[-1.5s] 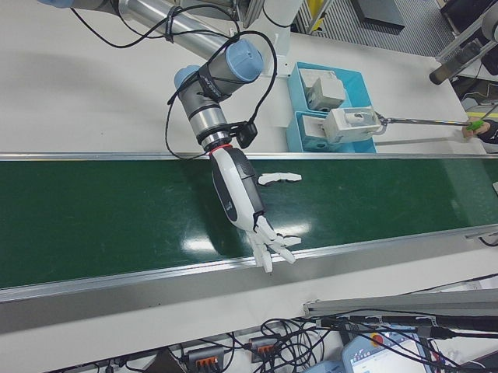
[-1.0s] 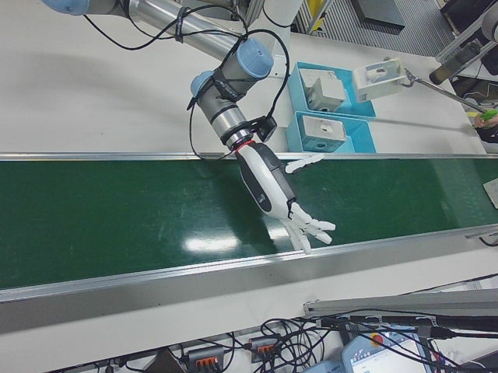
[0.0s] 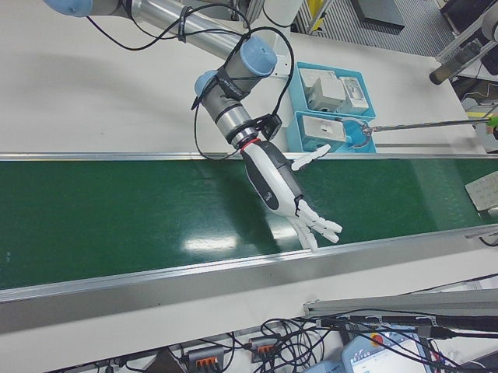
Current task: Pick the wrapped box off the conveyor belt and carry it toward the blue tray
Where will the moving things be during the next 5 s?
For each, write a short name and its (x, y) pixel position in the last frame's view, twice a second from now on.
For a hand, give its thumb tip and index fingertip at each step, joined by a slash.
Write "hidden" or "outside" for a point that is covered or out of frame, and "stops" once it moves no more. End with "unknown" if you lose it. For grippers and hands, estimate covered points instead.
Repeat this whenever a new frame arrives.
large plastic-wrapped box: (490, 191) (486, 189) (480, 188) (471, 187) (462, 188) (451, 188) (437, 189) (423, 190) (409, 191) (395, 192) (381, 192)
small white box with dark oval mark: (322, 134) (320, 135) (317, 137) (311, 140) (317, 138) (337, 128) (371, 109) (386, 93) (363, 82) (339, 70) (328, 65)
reacher tool with green handle: (424, 126) (422, 129) (416, 133) (407, 138) (413, 131) (425, 118) (441, 102) (447, 90) (432, 87) (417, 84) (407, 77)
white five-fingered robot hand: (330, 146)/(342, 229) (331, 149)/(344, 226) (334, 147)/(347, 223) (337, 141)/(354, 222) (336, 144)/(352, 223) (335, 147)/(350, 224) (333, 147)/(348, 224) (332, 149)/(345, 225) (330, 153)/(343, 227) stops
human hand: outside outside outside (480, 131)/(472, 141) outside outside outside (491, 111)/(485, 117) (482, 107)/(475, 115) (473, 102)/(466, 113) (463, 99)/(456, 110)

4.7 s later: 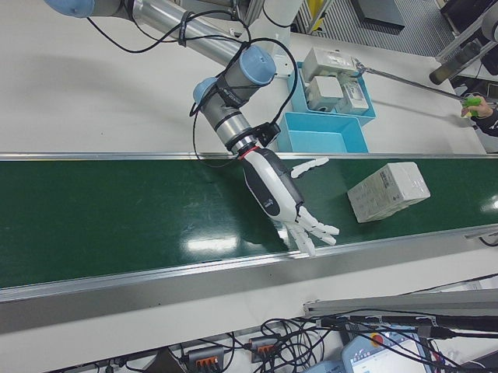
large plastic-wrapped box: (388, 192) (375, 192) (362, 192) (350, 190) (340, 187) (371, 166) (401, 144) (409, 129) (407, 116) (406, 104) (417, 96)
reacher tool with green handle: (410, 83) (405, 71) (398, 67) (390, 72) (383, 77) stops
white five-fingered robot hand: (328, 159)/(339, 232) (331, 154)/(343, 230) (331, 154)/(345, 226) (329, 160)/(344, 220) (330, 163)/(345, 214) (369, 139)/(375, 193) (407, 116)/(406, 172) (417, 103)/(413, 157) (416, 94)/(410, 144) (414, 85)/(408, 130) (414, 75)/(419, 125)
human hand: (469, 100)/(461, 113) (459, 97)/(451, 108) (451, 97)/(443, 107) (446, 99)/(438, 108) (442, 102)/(433, 110) stops

